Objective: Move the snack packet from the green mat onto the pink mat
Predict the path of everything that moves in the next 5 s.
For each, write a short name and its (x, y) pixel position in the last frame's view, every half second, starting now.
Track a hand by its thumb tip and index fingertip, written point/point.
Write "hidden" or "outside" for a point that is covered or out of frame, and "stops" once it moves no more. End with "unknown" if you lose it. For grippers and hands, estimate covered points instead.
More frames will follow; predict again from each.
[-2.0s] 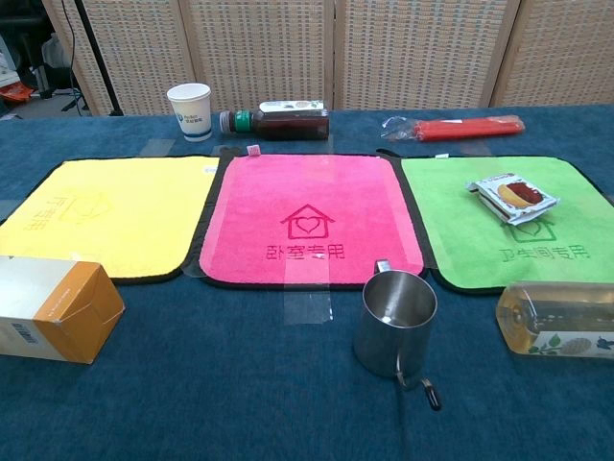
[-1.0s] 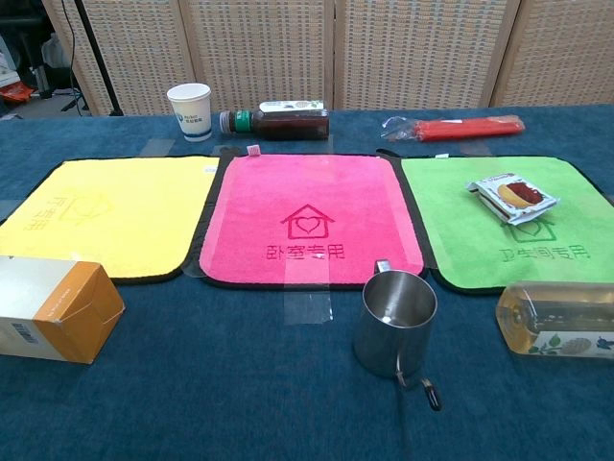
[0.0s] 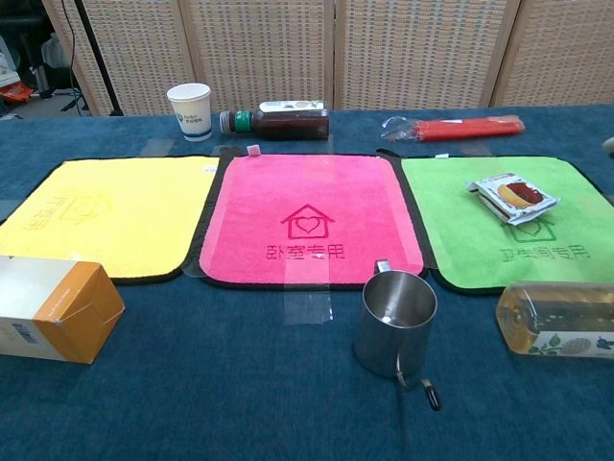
white snack packet: (512, 198) (512, 198) (512, 198) (512, 198) (512, 198) (498, 195) (475, 189) (463, 186) stops
left robot hand: outside (7, 170)/(2, 158) (20, 180)/(11, 167) (26, 184)/(16, 172) (24, 181)/(15, 169) (30, 188)/(20, 176) (39, 199)/(31, 186) (38, 200)/(30, 187) (44, 206)/(35, 193) (51, 214)/(42, 200) (50, 213)/(42, 199)
right robot hand: (612, 185)/(603, 146) (580, 167)/(559, 131) (549, 155)/(540, 132) (559, 168)/(553, 145) (541, 185)/(531, 163) (520, 195)/(508, 172) (491, 198)/(476, 174) (471, 192)/(455, 166) (488, 158)/(469, 134) (493, 161)/(478, 141) (475, 175)/(461, 156)

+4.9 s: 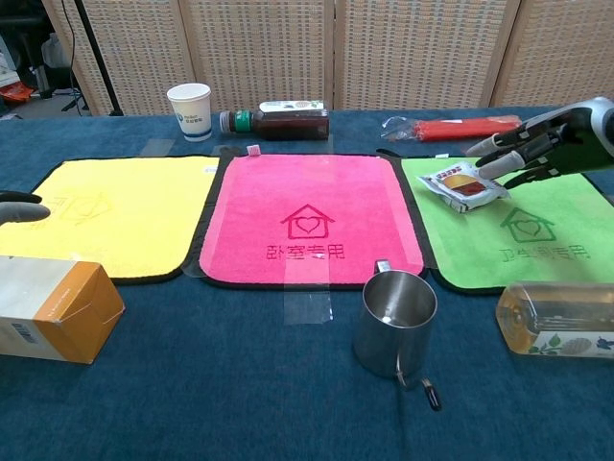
white snack packet: (463, 185) (451, 181) (451, 181) (452, 181) (452, 181) (452, 181) (452, 181) (429, 189) (399, 202) (373, 211) (350, 216)
left robot hand: (50, 212)/(41, 199) (52, 214)/(44, 201) (52, 214)/(44, 201) (51, 215)/(43, 202) (53, 219)/(45, 205) (58, 225)/(50, 211) (64, 231)/(56, 217) (71, 238)/(64, 225) (74, 242)/(67, 229) stops
right robot hand: (479, 173)/(465, 154) (460, 181)/(443, 163) (445, 185)/(424, 164) (458, 163)/(436, 141) (464, 155)/(449, 134) (460, 151)/(449, 134) (459, 160)/(447, 144) (437, 175)/(423, 158) (413, 190)/(395, 172) (392, 207)/(372, 187) (365, 227)/(345, 205)

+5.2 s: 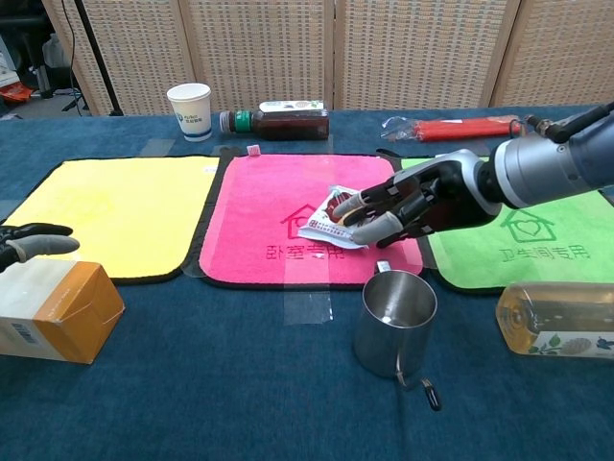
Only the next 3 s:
white snack packet: (342, 218) (328, 218) (330, 219) (332, 224) stops
left robot hand: (79, 244)/(73, 230) (81, 247)/(75, 233) (79, 244)/(73, 231) (73, 236)/(66, 222) (69, 232)/(62, 218) (55, 218)/(47, 204) (41, 205)/(32, 191)
right robot hand: (352, 236)/(333, 212) (323, 229)/(304, 203) (335, 198)/(312, 174) (380, 185)/(345, 155) (523, 200)/(463, 155) (612, 199)/(544, 147) outside

